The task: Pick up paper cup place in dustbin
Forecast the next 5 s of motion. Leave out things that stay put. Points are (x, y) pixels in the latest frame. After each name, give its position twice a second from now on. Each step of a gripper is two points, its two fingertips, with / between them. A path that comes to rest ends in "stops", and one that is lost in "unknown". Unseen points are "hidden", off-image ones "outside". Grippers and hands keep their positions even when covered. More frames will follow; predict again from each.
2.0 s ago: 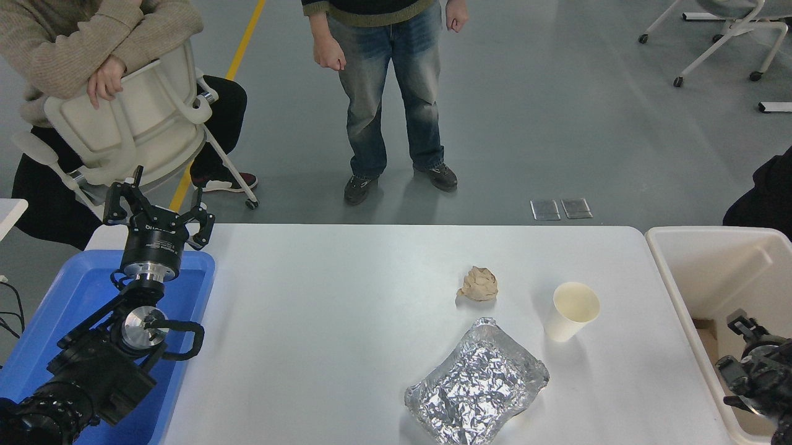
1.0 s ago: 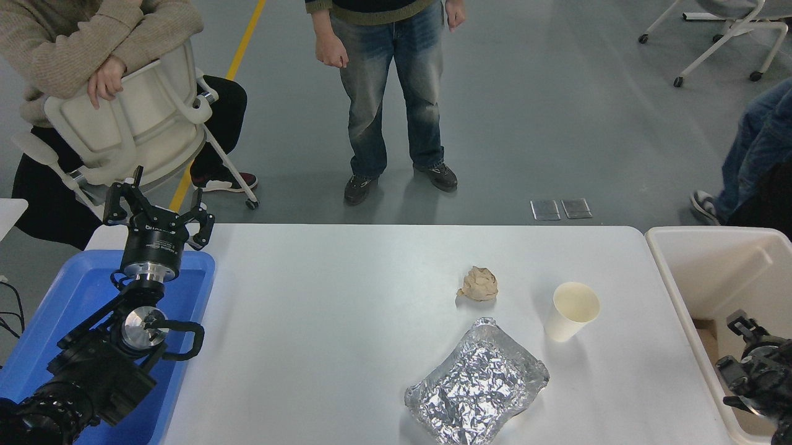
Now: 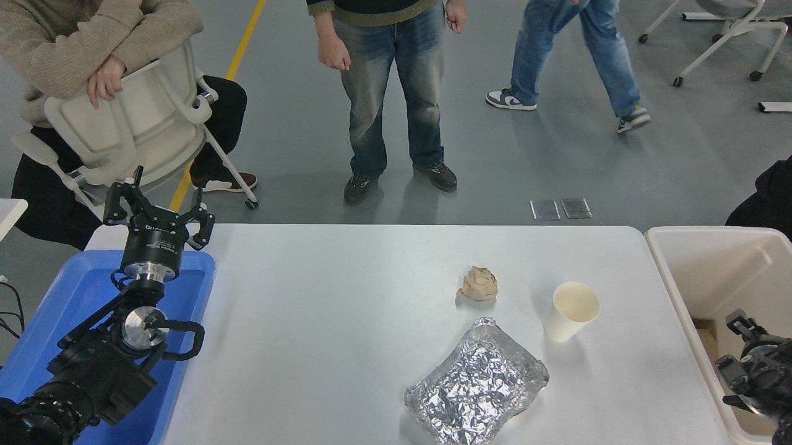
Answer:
right gripper: (730, 319)/(723, 399) (729, 316)/(723, 396) (736, 306)/(759, 379) (711, 271)/(774, 324) (639, 213)/(707, 236) (610, 199)/(689, 207) (604, 190)/(686, 194) (583, 220)/(659, 225) (566, 257)/(633, 263) (560, 291)/(619, 298) (567, 304)/(612, 312)

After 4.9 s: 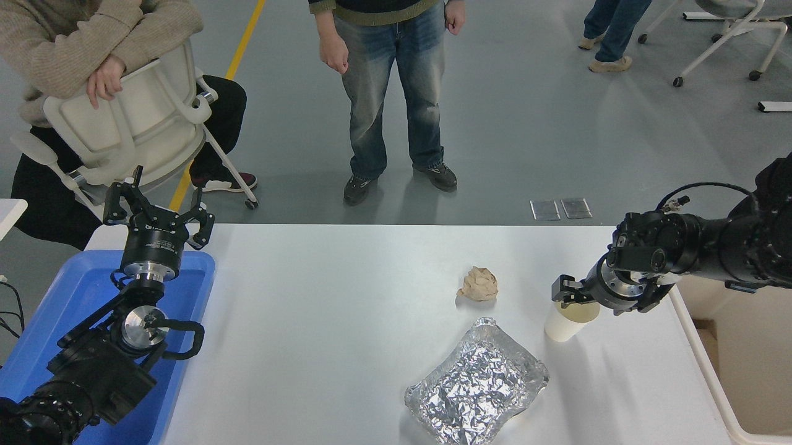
white paper cup: (572, 313) (572, 312) (578, 301) (599, 255) (625, 189) (640, 142) (701, 160) (776, 230) hidden (790, 314) (788, 323)
right gripper: (564, 303)/(615, 311) (579, 308)/(593, 313) (591, 302)/(601, 306) (619, 253)/(628, 258) (651, 184)/(661, 189) (669, 138)/(680, 143) (731, 159)/(742, 165) outside outside (778, 310)/(780, 335) (774, 321)/(767, 353)

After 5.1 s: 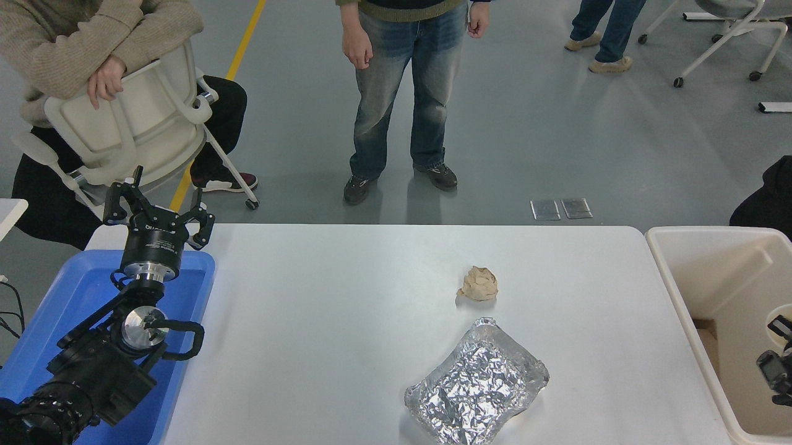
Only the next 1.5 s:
right gripper: (772, 324)/(764, 358) (771, 318)/(772, 398) (754, 304)/(778, 377) (733, 287)/(786, 354)

